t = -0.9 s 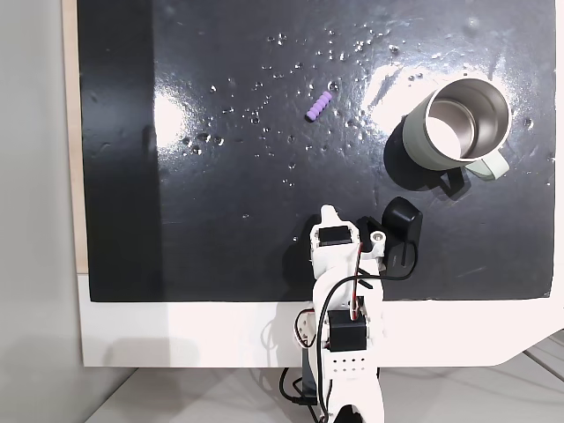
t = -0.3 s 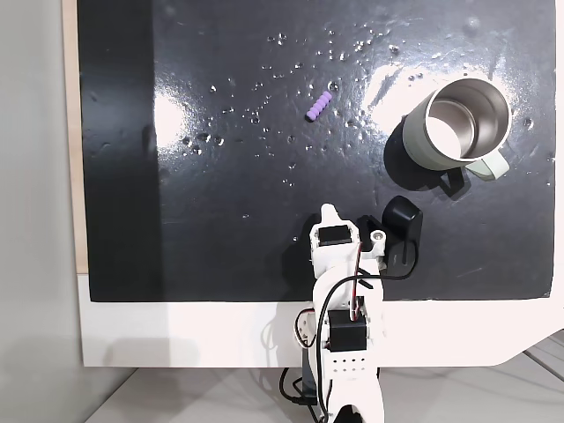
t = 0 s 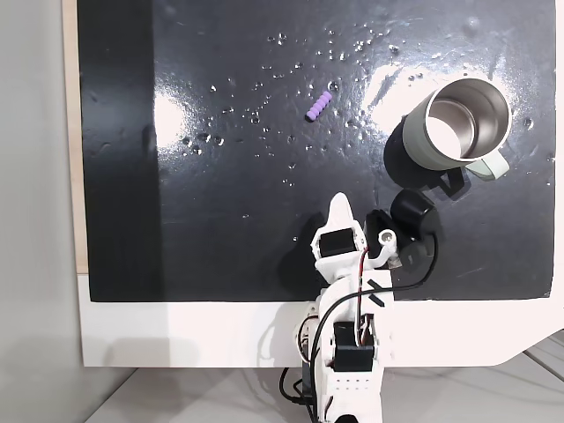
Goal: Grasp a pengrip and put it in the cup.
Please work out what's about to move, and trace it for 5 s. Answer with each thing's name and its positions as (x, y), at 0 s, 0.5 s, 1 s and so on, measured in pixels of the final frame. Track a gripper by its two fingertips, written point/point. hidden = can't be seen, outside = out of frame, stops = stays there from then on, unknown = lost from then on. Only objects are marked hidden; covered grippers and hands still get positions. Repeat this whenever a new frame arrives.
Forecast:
gripper: (348, 194)/(348, 194) (365, 174)/(365, 173) (361, 121)/(355, 114) (349, 102)/(319, 81) (344, 103)/(317, 85) (341, 108)/(318, 88) (323, 114)/(314, 106) (324, 113)/(322, 112) (346, 126)/(345, 125) (449, 120)/(447, 119) (502, 86)/(500, 84)

